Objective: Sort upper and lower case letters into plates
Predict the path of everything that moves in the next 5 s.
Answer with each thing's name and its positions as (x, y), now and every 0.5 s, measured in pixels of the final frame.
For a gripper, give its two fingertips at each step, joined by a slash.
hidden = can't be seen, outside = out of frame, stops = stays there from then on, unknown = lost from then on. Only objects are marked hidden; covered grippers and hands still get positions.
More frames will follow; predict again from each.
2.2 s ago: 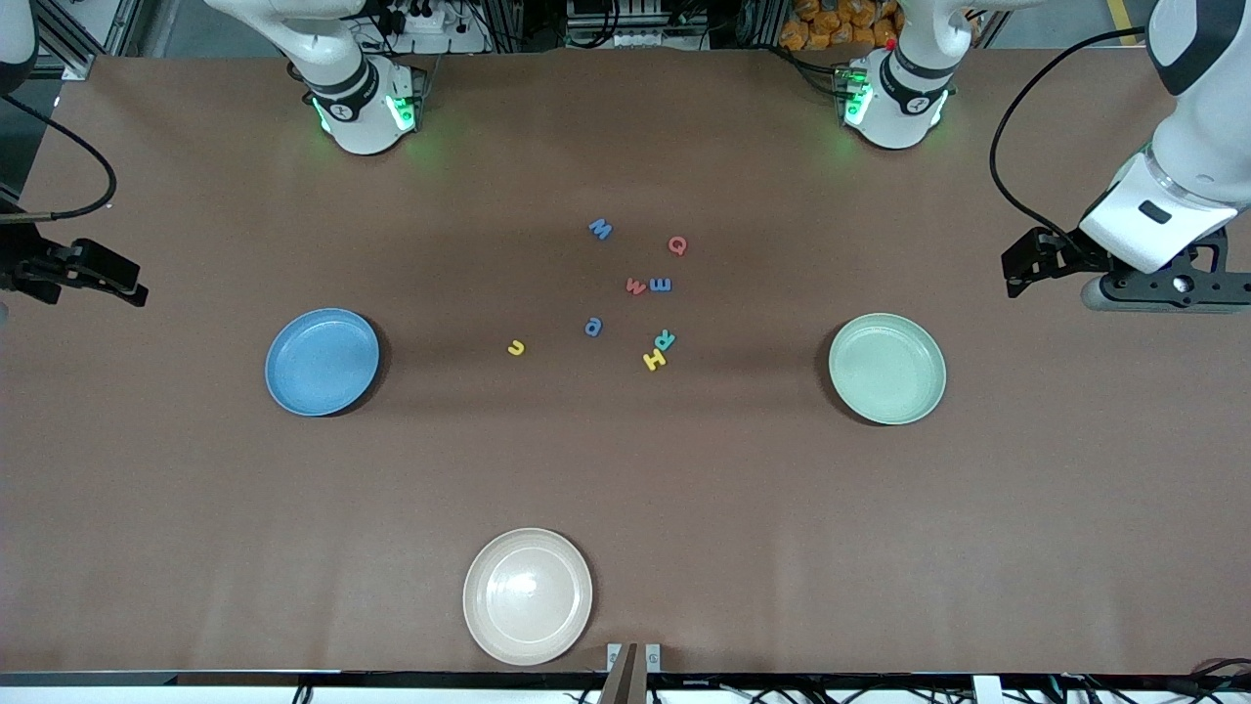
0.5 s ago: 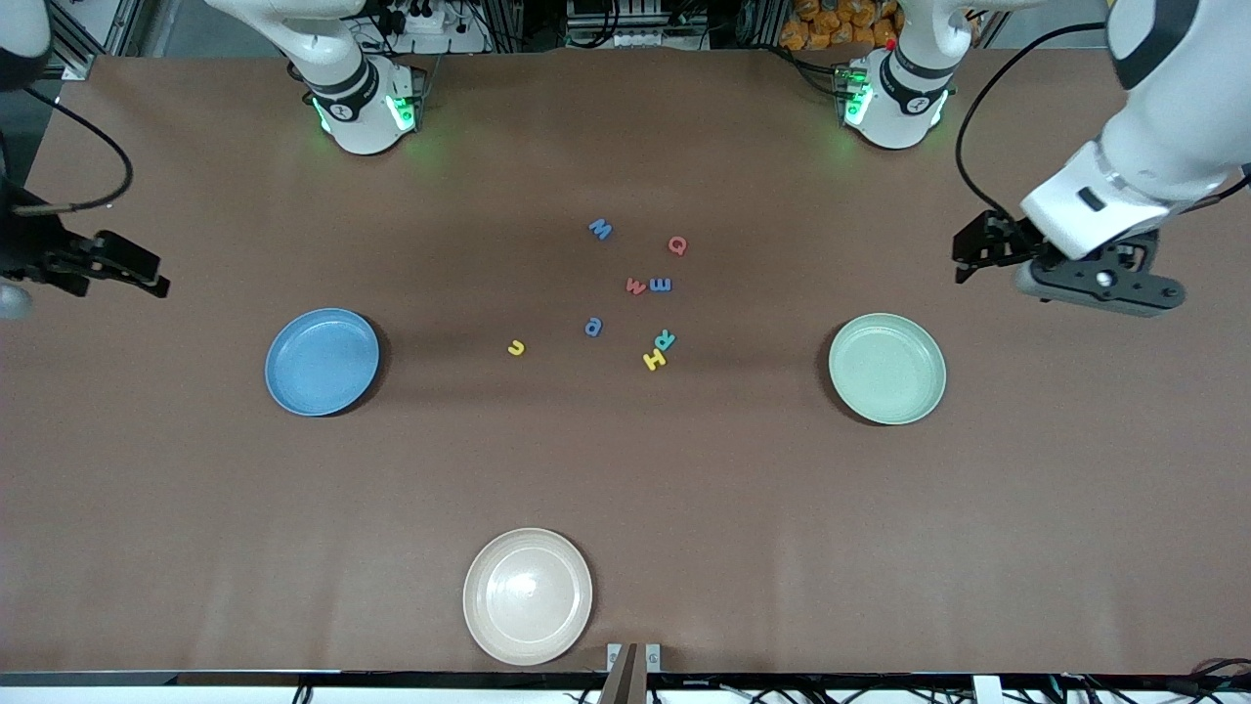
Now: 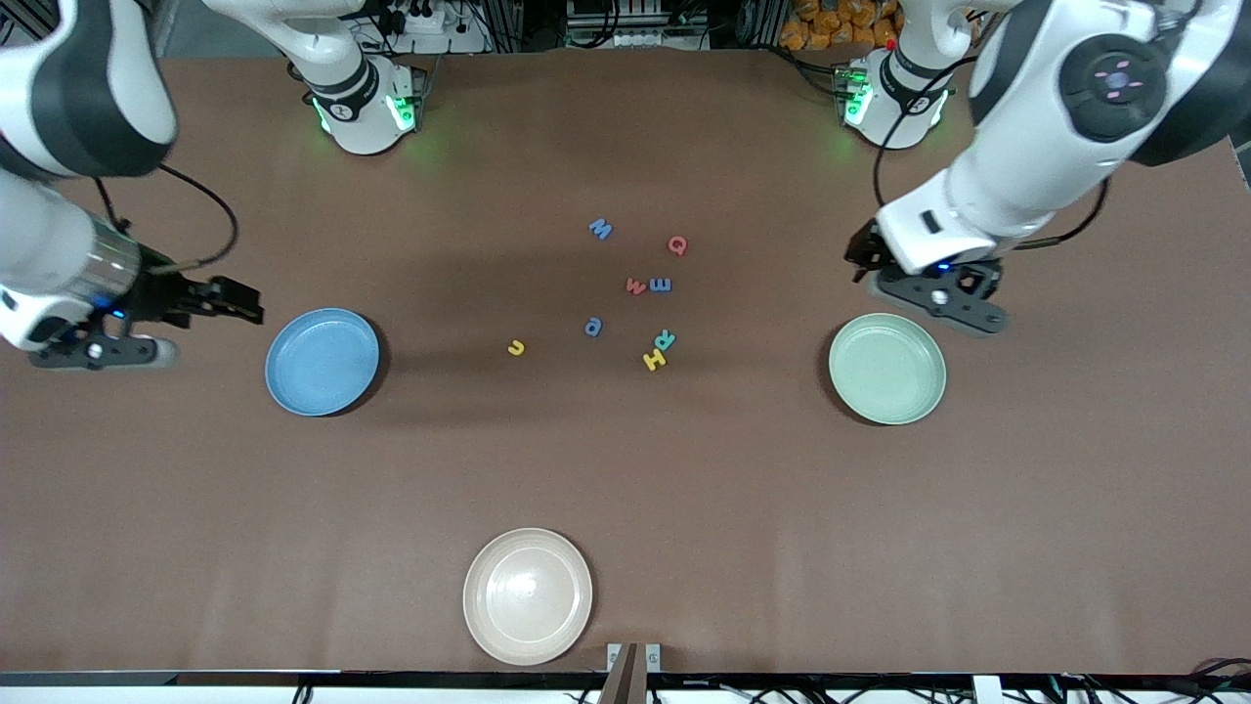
robot's left gripper: (859, 280)/(929, 306) (756, 267)/(822, 287) (726, 281)/(784, 288) (684, 253)/(737, 256) (662, 245)/(711, 247) (664, 256)/(711, 255) (656, 252)/(701, 249) (659, 254)/(696, 249) (663, 255)/(686, 251) (664, 254)/(681, 251) (678, 279)/(695, 277)
robot's right gripper: (192, 321)/(259, 317) (330, 348)/(386, 360) (418, 358)/(464, 382) (466, 354)/(508, 375) (489, 344)/(527, 363) (502, 343)/(533, 358) (508, 345)/(528, 355) (494, 355)/(506, 361) (413, 360)/(427, 364) (334, 366)/(350, 369) (306, 363)/(321, 362)

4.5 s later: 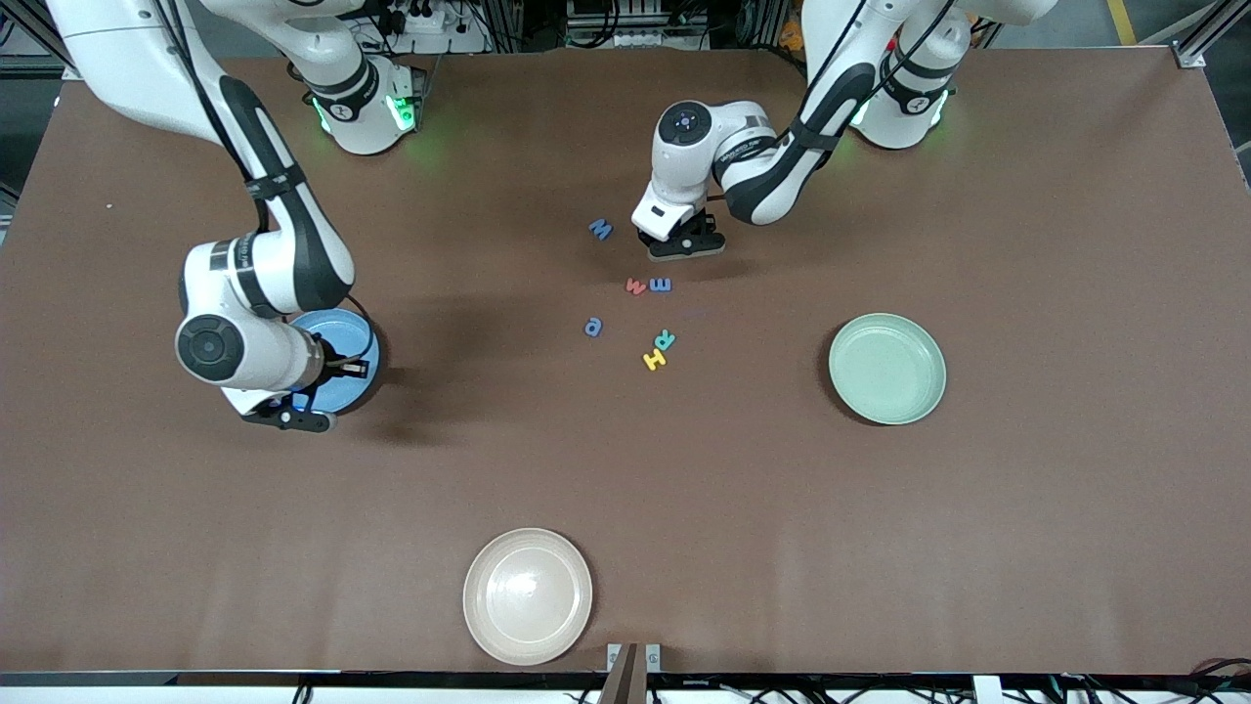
robot's left gripper: (664, 254)/(681, 251) (674, 273)/(691, 271) (744, 336)/(762, 333) (827, 362)/(847, 359) (867, 374)/(902, 369) (857, 373)/(911, 367) (860, 376)/(913, 368) (852, 379)/(905, 371) (837, 380)/(890, 373) (823, 381)/(876, 370) (779, 373)/(833, 366)
robot's right gripper: (338, 366)/(353, 369) (307, 364)/(323, 364) (292, 359)/(321, 357) (324, 366)/(359, 365) (446, 344)/(481, 350) (543, 332)/(575, 341) (581, 326)/(611, 335) (579, 320)/(608, 330) (579, 321)/(605, 330) (588, 327)/(601, 331) (554, 336)/(567, 341)

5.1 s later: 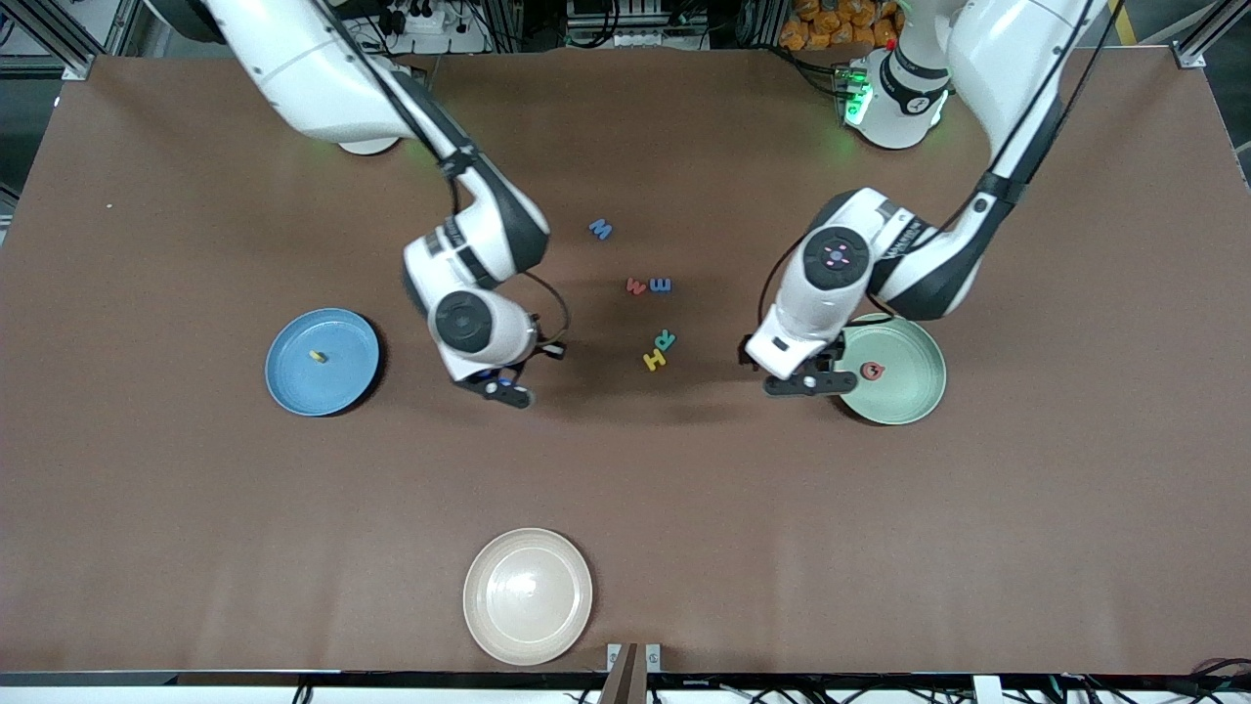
robot's left gripper: (759, 368)/(813, 365) (695, 358)/(748, 361) (658, 342)/(706, 357) (646, 339)/(693, 357) (641, 334)/(686, 351) (645, 338)/(676, 350) (650, 342)/(667, 348) (673, 334)/(690, 339) (735, 347)/(754, 352) (830, 353)/(849, 359) (842, 338)/(861, 344)
robot's right gripper: (532, 340)/(545, 345) (388, 358)/(403, 359) (316, 368)/(330, 366) (312, 373)/(337, 368) (308, 373)/(338, 369) (308, 373)/(337, 369) (308, 374)/(337, 369) (316, 373)/(343, 370) (410, 359)/(440, 361) (510, 320)/(548, 326) (563, 291)/(609, 287)

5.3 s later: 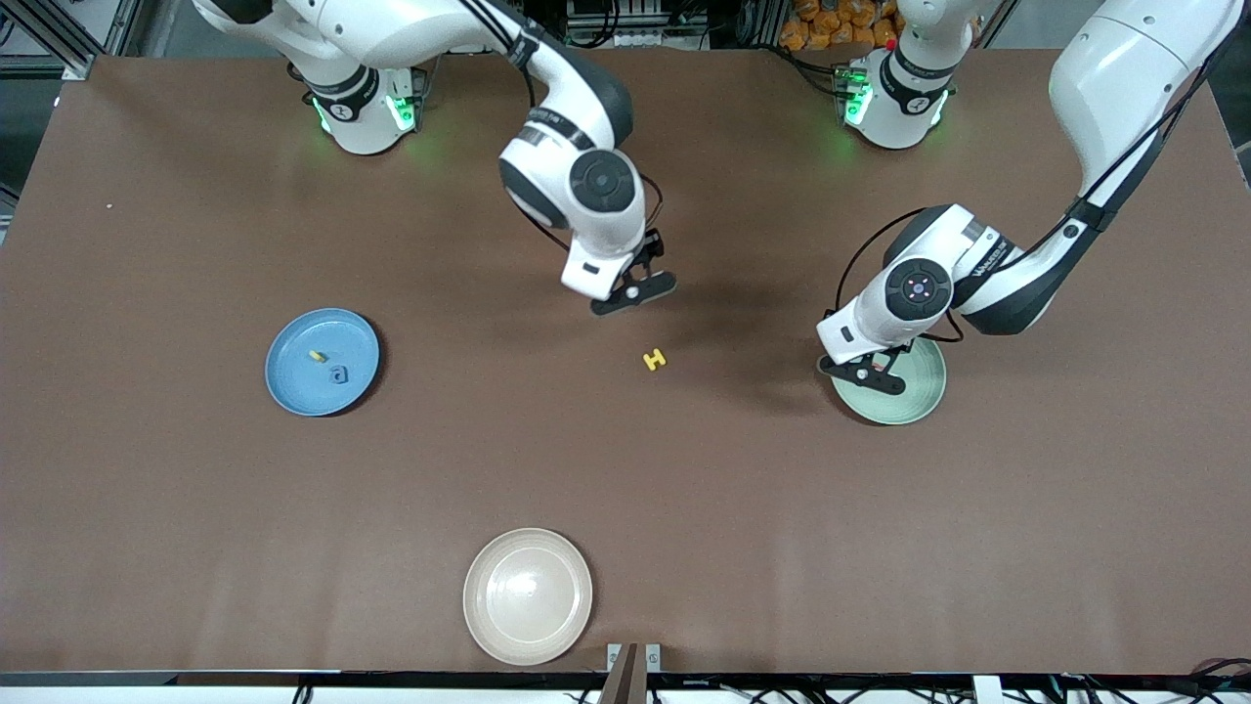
robot's left gripper: (845, 339)/(867, 346) (837, 338)/(884, 351) (844, 351)/(895, 363) (845, 355)/(898, 367) (855, 359)/(909, 370) (867, 365)/(923, 376) (868, 366)/(923, 378) (879, 362)/(935, 374) (887, 364)/(944, 377) (844, 375)/(900, 391) (739, 369)/(793, 386)
robot's right gripper: (594, 281)/(640, 263) (625, 279)/(660, 248) (639, 292)/(661, 261) (639, 293)/(654, 265) (643, 298)/(651, 275) (649, 298)/(654, 275) (664, 291)/(667, 268) (661, 296)/(664, 274) (662, 295)/(665, 283) (613, 307)/(621, 294) (444, 318)/(456, 306)

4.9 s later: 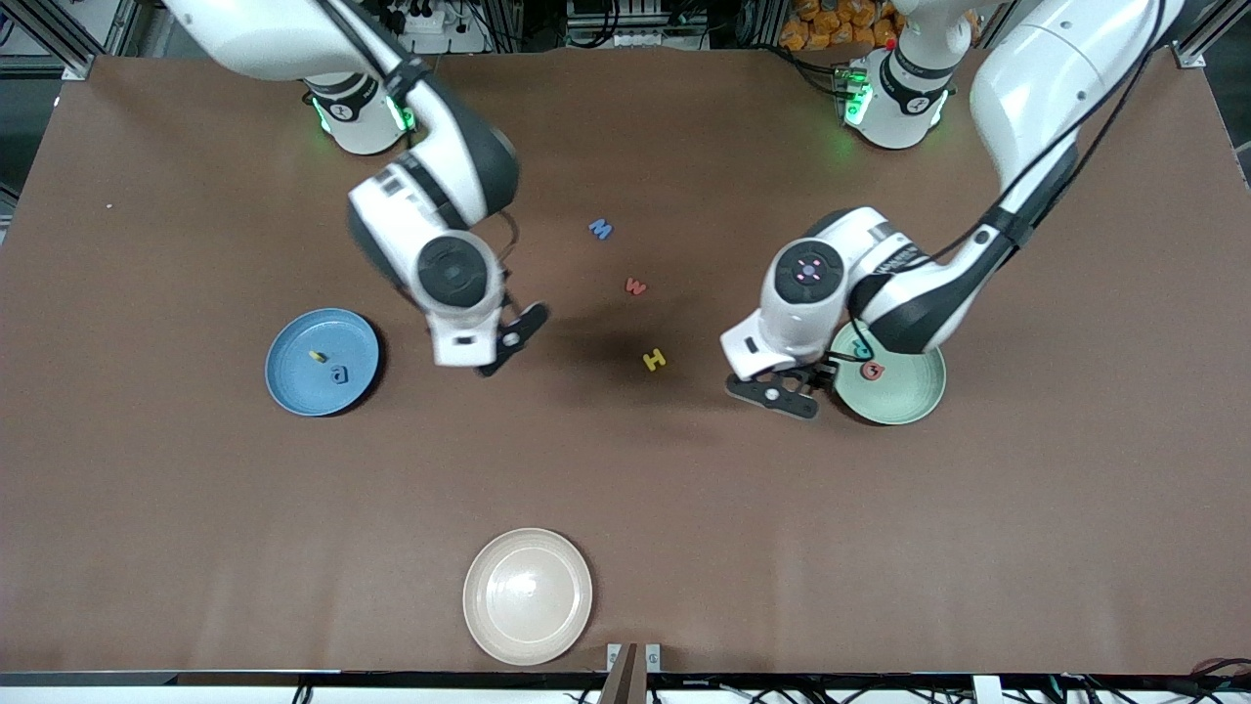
robot's left gripper: (756, 371)/(810, 389) (657, 352)/(711, 358) (632, 350)/(680, 332) (639, 370)/(680, 344) (635, 376)/(673, 351) (642, 372)/(659, 361) (668, 379)/(685, 369) (752, 381)/(773, 372) (835, 377)/(857, 370) (889, 383)/(911, 380) (873, 381)/(917, 378)
robot's right gripper: (469, 313)/(481, 301) (335, 338)/(350, 330) (316, 346)/(331, 340) (295, 359)/(339, 343) (271, 360)/(326, 342) (316, 351)/(374, 339) (371, 339)/(429, 328) (465, 327)/(523, 312) (584, 302)/(631, 270) (621, 292)/(648, 258) (632, 295)/(650, 263)

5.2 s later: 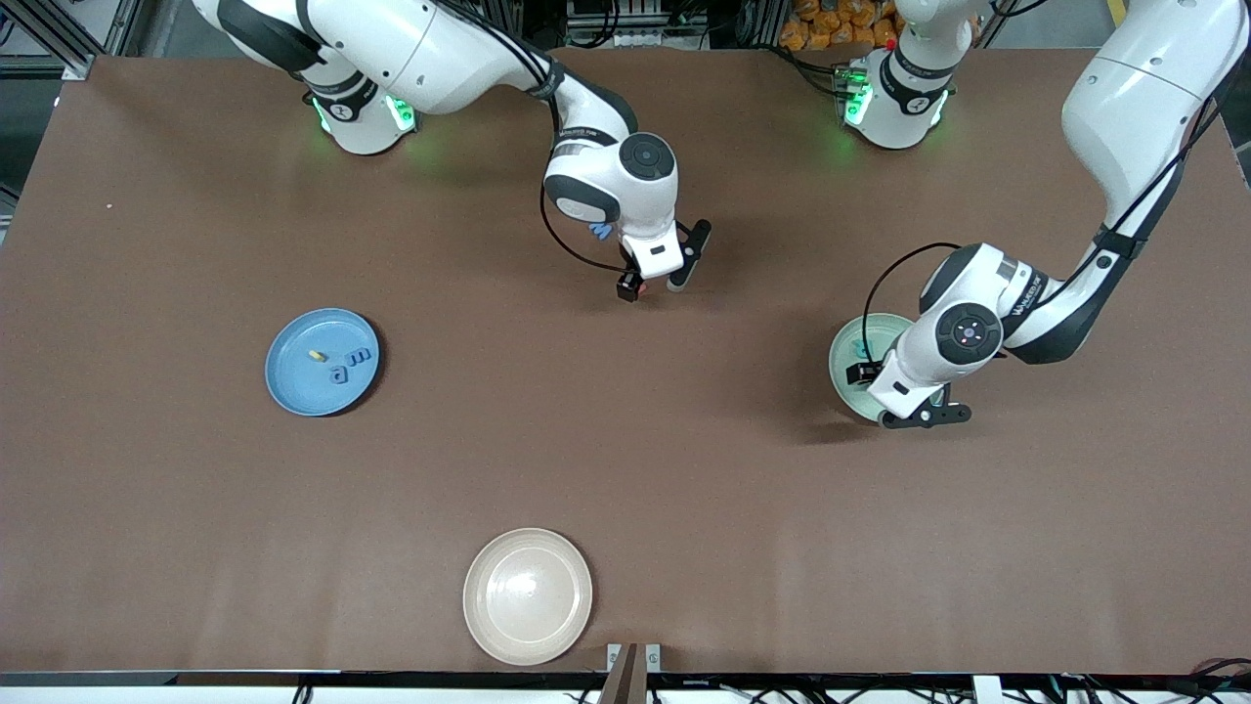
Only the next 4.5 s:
robot's left gripper: (862, 382)/(914, 375) (840, 380)/(892, 370) (820, 385)/(871, 370) (815, 384)/(865, 370) (808, 386)/(859, 371) (785, 379)/(835, 364) (687, 325)/(735, 308) (597, 249)/(642, 227) (581, 236)/(613, 203) (589, 255)/(619, 223)
robot's right gripper: (632, 297)/(648, 265) (631, 297)/(646, 268) (629, 299)/(643, 272) (629, 299)/(641, 276) (631, 297)/(637, 287) (597, 320)/(606, 309) (482, 323)/(495, 313) (363, 327)/(379, 320) (321, 350)/(337, 344) (308, 354)/(343, 341)

